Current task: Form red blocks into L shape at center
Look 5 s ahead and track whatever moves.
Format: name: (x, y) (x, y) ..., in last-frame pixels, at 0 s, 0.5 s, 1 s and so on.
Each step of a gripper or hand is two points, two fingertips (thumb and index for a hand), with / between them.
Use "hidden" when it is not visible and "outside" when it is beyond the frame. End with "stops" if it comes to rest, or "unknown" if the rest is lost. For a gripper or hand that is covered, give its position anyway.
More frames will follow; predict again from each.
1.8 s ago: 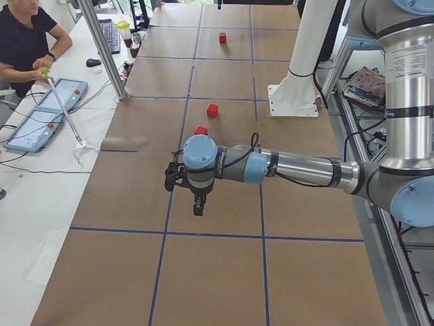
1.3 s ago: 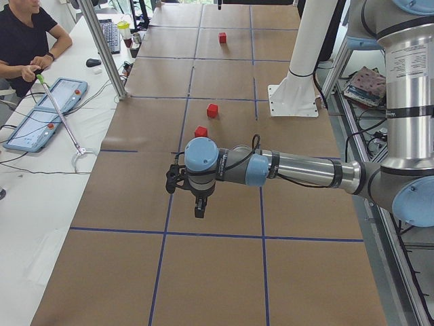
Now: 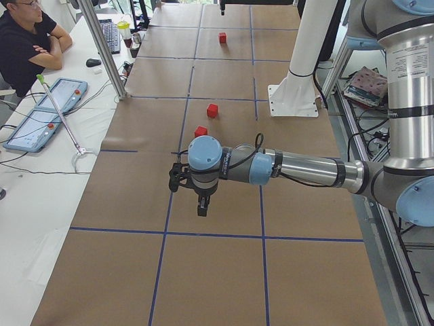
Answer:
red cube: (222, 38) (222, 38) (222, 38) (222, 38) (222, 38) (222, 38) (221, 39) (220, 39) (220, 56) (221, 73) (222, 89)
robot's right gripper: (223, 18)/(222, 12) (225, 26)/(222, 21) (225, 33)/(222, 27) (223, 36)/(220, 30) (223, 38)/(221, 32) (223, 42)/(221, 35) (221, 40)/(220, 37) (219, 46)/(218, 43) (220, 68)/(220, 64) (219, 84)/(220, 79) (219, 96)/(221, 91)

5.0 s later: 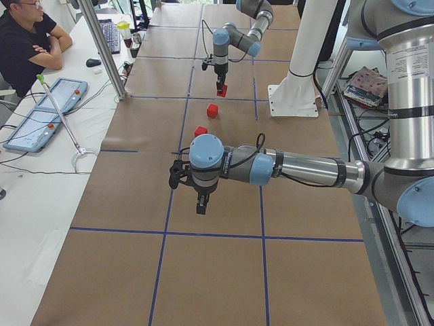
robot's left gripper: (202, 208)/(207, 185) (202, 207)/(207, 184) (202, 207)/(207, 184) (202, 208)/(207, 184) (202, 207)/(207, 183) (194, 188)/(200, 166) (197, 143)/(203, 125) (208, 113)/(215, 100) stops
robot's right gripper: (219, 96)/(221, 91) (223, 99)/(224, 94) (224, 100)/(226, 95) (224, 101)/(225, 95) (224, 102)/(225, 92) (220, 83)/(222, 76) (216, 58)/(219, 53) (219, 48)/(222, 43) stops

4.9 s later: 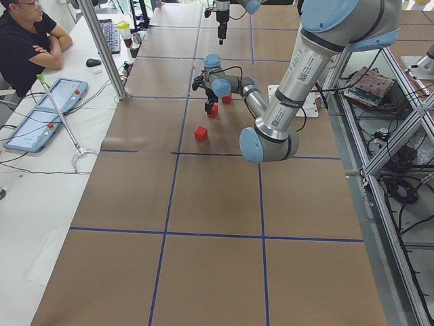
red cube: (212, 111) (211, 105) (210, 100) (210, 96) (212, 95) (214, 95) (216, 96) (218, 96) stops
robot's left gripper: (210, 114)/(216, 103) (208, 114)/(213, 104) (208, 108)/(211, 102) (204, 98)/(206, 91) (209, 98)/(211, 91) (211, 98)/(212, 91) (212, 98)/(213, 92) (215, 99)/(216, 92) stops

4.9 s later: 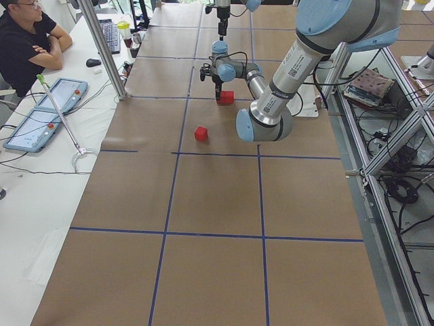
red cube: (201, 134) (201, 134) (201, 134) (201, 134) (201, 134) (201, 134) (201, 134) (201, 134) (201, 134) (201, 131) (202, 122)
robot's left gripper: (218, 100)/(218, 94) (218, 100)/(219, 94) (217, 100)/(218, 90) (218, 100)/(219, 88) (201, 112)/(207, 101) (192, 127)/(200, 116) (192, 134)/(199, 122) (193, 138)/(199, 126) (194, 139)/(201, 127) (196, 138)/(200, 130) (196, 129)/(200, 122)

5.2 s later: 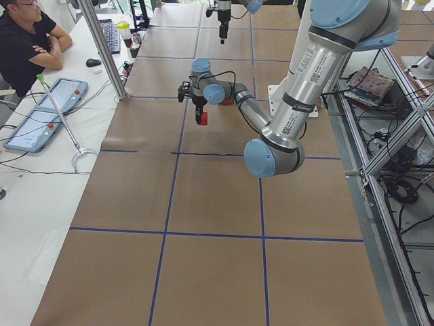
red cube: (202, 118) (211, 110) (216, 104) (217, 104) stops
robot's left gripper: (199, 124)/(200, 116) (215, 113)/(210, 107) (219, 109)/(211, 105) (220, 108)/(211, 106) (224, 107)/(215, 106) (224, 106)/(215, 106) (224, 107)/(215, 106) (224, 106)/(215, 106) (224, 106)/(215, 106) (226, 105)/(214, 105) (228, 102)/(213, 102)

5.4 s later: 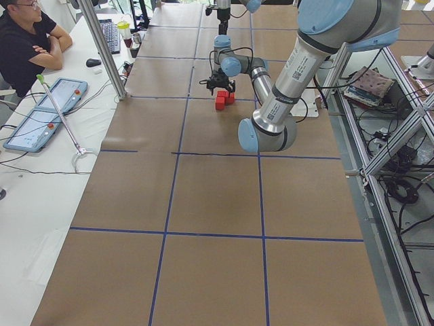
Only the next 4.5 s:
hand on the left: outside outside (47, 27)/(46, 24) (44, 18)/(42, 15) (42, 12)/(40, 8) stops
robot's left gripper: (228, 98)/(213, 96) (219, 99)/(205, 93) (207, 123)/(198, 112) (196, 152)/(195, 135) (179, 196)/(185, 176) (190, 221)/(196, 198) (191, 220)/(198, 196) (190, 224)/(198, 201) (187, 223)/(195, 200) (185, 221)/(194, 198)
robot's right gripper: (221, 45)/(224, 39) (214, 37)/(217, 32) (204, 23)/(208, 19) (205, 11)/(208, 7) (213, 7)/(215, 3) (218, 7)/(219, 3) stops

